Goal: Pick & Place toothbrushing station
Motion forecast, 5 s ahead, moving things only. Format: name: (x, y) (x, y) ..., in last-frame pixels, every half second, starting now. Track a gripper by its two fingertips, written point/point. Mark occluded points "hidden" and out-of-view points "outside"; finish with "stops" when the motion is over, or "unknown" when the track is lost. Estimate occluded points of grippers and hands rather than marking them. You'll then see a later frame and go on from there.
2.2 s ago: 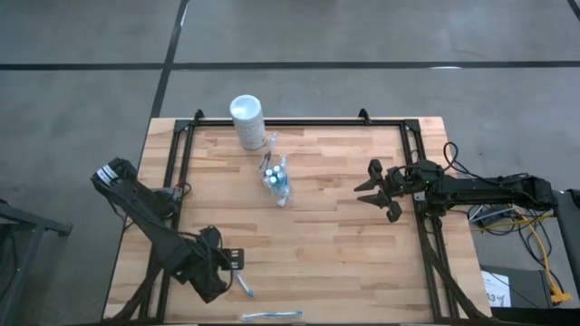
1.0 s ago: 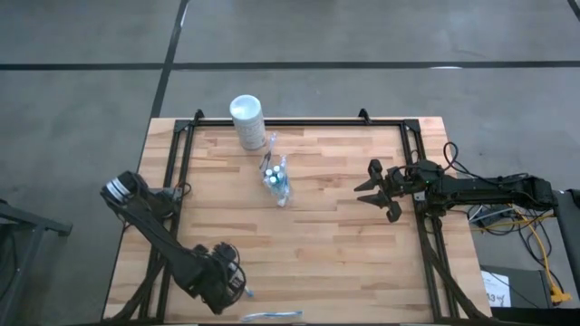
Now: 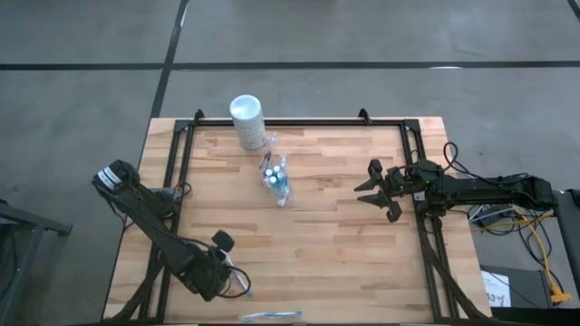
plastic-wrapped blue and white toothbrush: (237, 275) (237, 275) (237, 275) (237, 275) (237, 275) (237, 275) (236, 272) (235, 268) (233, 263) (239, 258) (244, 254)
robot's left gripper: (222, 262)/(218, 267) (227, 260)/(223, 266) (226, 260)/(223, 266) (227, 258)/(223, 266) (226, 254)/(220, 264) (225, 250)/(219, 260) (224, 252)/(220, 258) (222, 256)/(222, 256) (211, 245)/(211, 246) (214, 239)/(214, 240) (215, 235)/(215, 236)

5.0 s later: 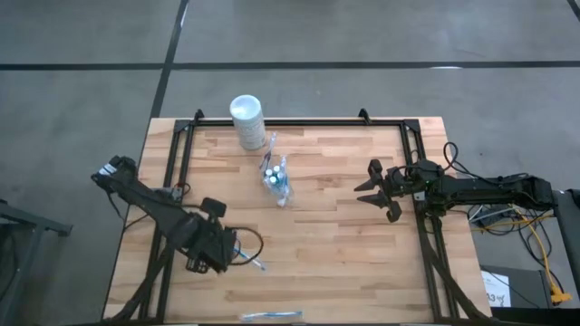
plastic-wrapped blue and white toothbrush: (244, 254) (273, 230) (260, 213) (269, 213) (278, 213) (279, 219) (274, 228) stops
robot's left gripper: (215, 235)/(215, 236) (239, 224)/(239, 224) (230, 218)/(230, 219) (237, 206)/(237, 206) (246, 209)/(246, 209) (253, 219)/(253, 220) (245, 228)/(245, 228) stops
robot's right gripper: (357, 198)/(354, 191) (357, 198)/(354, 191) (357, 198)/(354, 191) (357, 198)/(354, 191) (357, 198)/(354, 191) (357, 196)/(354, 192) (354, 186)/(352, 184) (352, 191)/(350, 190) (342, 217)/(339, 216) (324, 241)/(324, 235) (313, 230)/(311, 222)

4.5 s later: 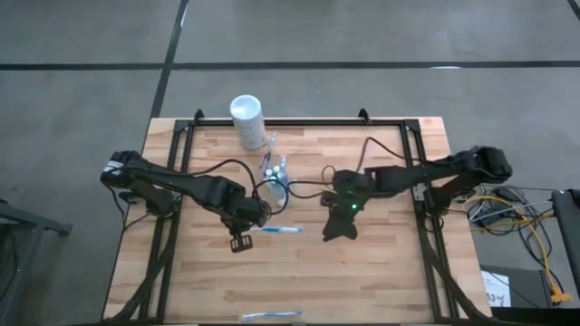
plastic-wrapped blue and white toothbrush: (274, 229) (274, 230) (274, 230) (274, 230) (274, 230) (274, 230) (274, 229) (273, 226) (276, 217) (284, 199) (292, 182)
robot's left gripper: (245, 228)/(245, 228) (243, 229)/(243, 229) (243, 229)/(244, 229) (243, 229)/(243, 229) (244, 229)/(244, 229) (244, 229)/(244, 229) (246, 227)/(247, 230) (250, 220)/(253, 228) (258, 201)/(261, 210) (265, 178)/(269, 188) (268, 166)/(273, 176)
robot's right gripper: (324, 241)/(324, 235) (313, 230)/(311, 222) (305, 231)/(304, 224) (299, 233)/(298, 229) (297, 235)/(296, 230) (296, 232)/(296, 232) (296, 232)/(296, 232) (299, 231)/(299, 230) (304, 221)/(304, 221) (310, 205)/(310, 205) (322, 191)/(323, 191)

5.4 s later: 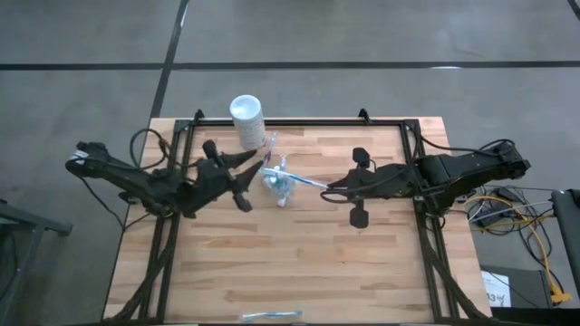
plastic-wrapped blue and white toothbrush: (295, 177) (286, 178) (277, 179) (271, 181) (271, 184) stops
robot's left gripper: (257, 150)/(264, 159) (248, 158)/(252, 167) (253, 163)/(256, 172) (255, 169)/(257, 179) (255, 167)/(257, 177) (260, 171)/(260, 174) stops
robot's right gripper: (328, 189)/(328, 188) (323, 181)/(323, 180) (306, 192)/(306, 191) (301, 194)/(302, 194) (301, 202)/(301, 201) stops

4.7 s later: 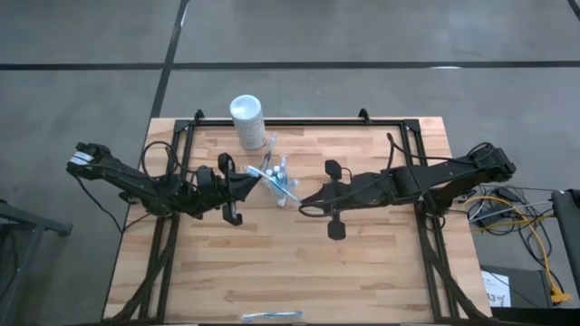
robot's left gripper: (261, 173)/(261, 173) (261, 173)/(261, 173) (261, 171)/(262, 175) (262, 176)/(262, 182) (264, 174)/(264, 180) (268, 174)/(269, 180) (269, 178)/(269, 178) (269, 178)/(269, 178) (270, 178)/(270, 178) (270, 179)/(270, 179) (273, 183)/(273, 183)
robot's right gripper: (303, 203)/(303, 203) (303, 203)/(303, 202) (303, 205)/(303, 205) (303, 205)/(303, 205) (303, 208)/(303, 207) (303, 208)/(303, 208) (304, 209)/(304, 208) (304, 208)/(304, 208) (305, 208)/(304, 207) (306, 213)/(306, 211) (308, 216)/(306, 207)

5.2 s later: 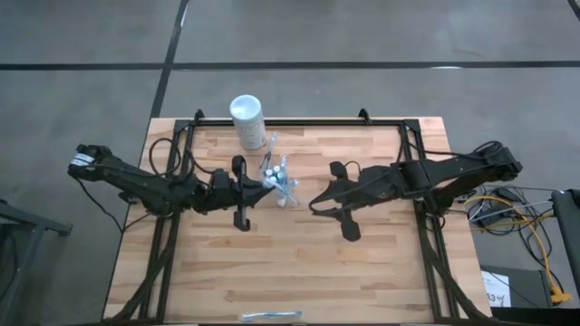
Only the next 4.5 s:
robot's left gripper: (275, 185)/(275, 185) (276, 174)/(276, 174) (276, 172)/(276, 172) (275, 176)/(275, 176) (278, 178)/(278, 178) (279, 189)/(279, 189) (280, 195)/(280, 195) (277, 196)/(278, 197) (280, 195)/(284, 200) (278, 199)/(282, 206)
robot's right gripper: (313, 214)/(312, 204) (325, 205)/(323, 196) (327, 199)/(327, 192) (326, 188)/(327, 182) (326, 183)/(326, 177) stops

